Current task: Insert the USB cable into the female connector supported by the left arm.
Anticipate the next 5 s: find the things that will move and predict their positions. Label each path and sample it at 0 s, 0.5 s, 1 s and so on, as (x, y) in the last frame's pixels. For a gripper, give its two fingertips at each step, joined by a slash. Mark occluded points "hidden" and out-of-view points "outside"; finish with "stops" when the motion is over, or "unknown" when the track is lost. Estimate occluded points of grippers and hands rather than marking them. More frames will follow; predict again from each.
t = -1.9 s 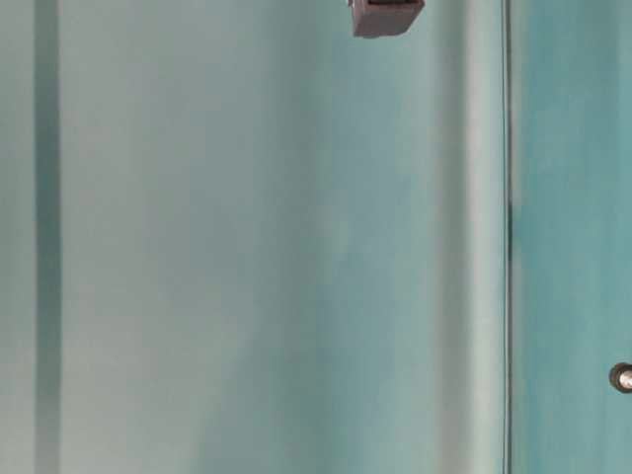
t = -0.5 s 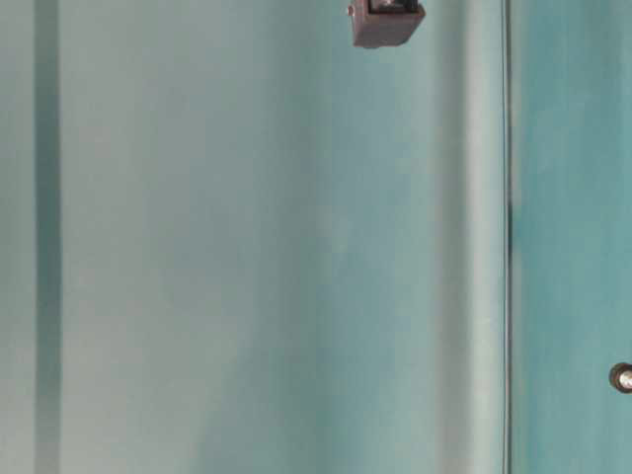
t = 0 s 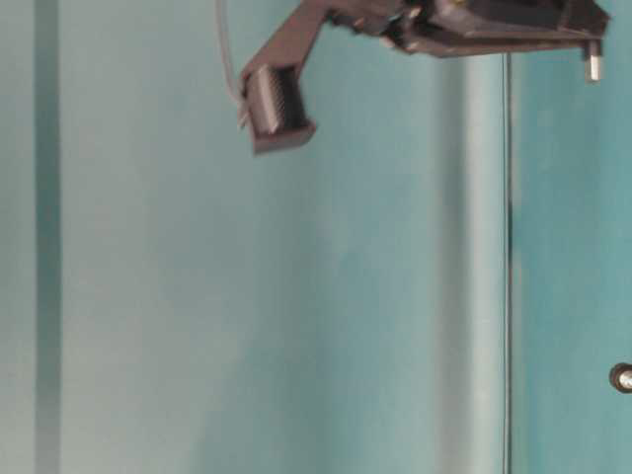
USB cable with silver plug: (594, 51) (612, 123) hidden hidden hidden hidden hidden hidden hidden hidden hidden
right gripper: (605, 25)/(596, 40) (621, 132)/(616, 142) outside outside outside outside outside outside outside outside outside

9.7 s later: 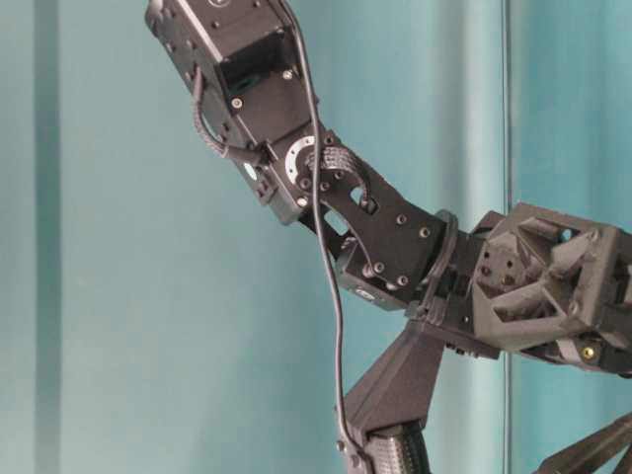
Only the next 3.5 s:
round black and silver connector: (623, 363) (624, 359) (624, 349) stops
right gripper: outside outside outside (627, 257)/(614, 264) (486, 132)/(474, 148) (386, 46)/(375, 51) outside outside

